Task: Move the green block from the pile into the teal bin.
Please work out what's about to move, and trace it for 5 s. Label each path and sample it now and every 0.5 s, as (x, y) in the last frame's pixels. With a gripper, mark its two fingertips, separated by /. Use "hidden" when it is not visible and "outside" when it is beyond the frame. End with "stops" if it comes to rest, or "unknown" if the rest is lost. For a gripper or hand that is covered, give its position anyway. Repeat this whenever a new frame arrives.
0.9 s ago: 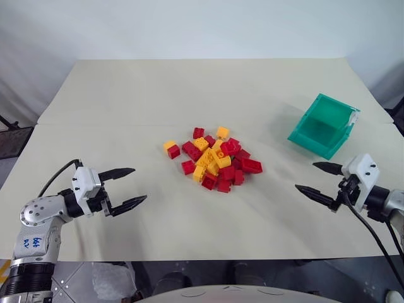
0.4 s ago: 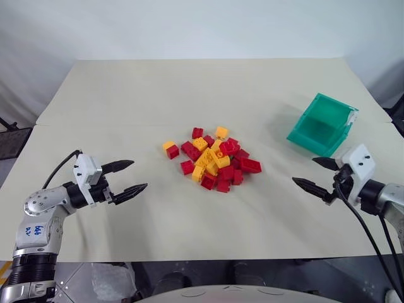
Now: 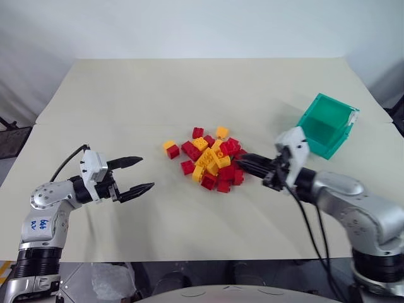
green block: hidden hidden (220, 157) (225, 157) (225, 157) (225, 157) (221, 156) (219, 157) (220, 163) (226, 158) (294, 123)
small red block: (229, 148) hidden (239, 128) (242, 122) (242, 122) (242, 122) hidden hidden (236, 121) hidden (243, 121)
long yellow block: (220, 158) hidden (232, 138) (239, 136) (239, 136) (239, 136) (235, 136) hidden hidden hidden (240, 136)
long red block: (251, 166) (247, 165) (249, 163) (254, 163) (254, 163) (252, 162) (251, 164) (250, 163) (251, 164) (255, 165) (260, 165)
small red block: (238, 177) hidden (244, 178) (248, 178) (248, 178) (248, 178) (245, 177) (243, 177) (244, 177) (247, 179) (252, 180)
small red block: (209, 181) (205, 182) (205, 182) (210, 181) (210, 181) (210, 181) (206, 181) (204, 182) (202, 186) (203, 186) (206, 185)
left gripper: (143, 158)/(155, 184) (151, 159)/(162, 184) (153, 160)/(165, 185) (157, 157)/(169, 182) (156, 156)/(168, 181) (159, 153)/(171, 178) (164, 161)/(176, 187) (162, 165)/(174, 191) (161, 162)/(174, 188) (164, 156)/(176, 183) (201, 141)/(213, 169)
right gripper: (241, 155)/(234, 161) (197, 158)/(195, 160) (238, 137)/(237, 139) (261, 155)/(258, 158) (319, 157)/(306, 180) (265, 140)/(259, 167) (226, 140)/(224, 162) (217, 145)/(216, 167) (216, 153)/(214, 175) (222, 149)/(220, 167) (289, 117)/(282, 126)

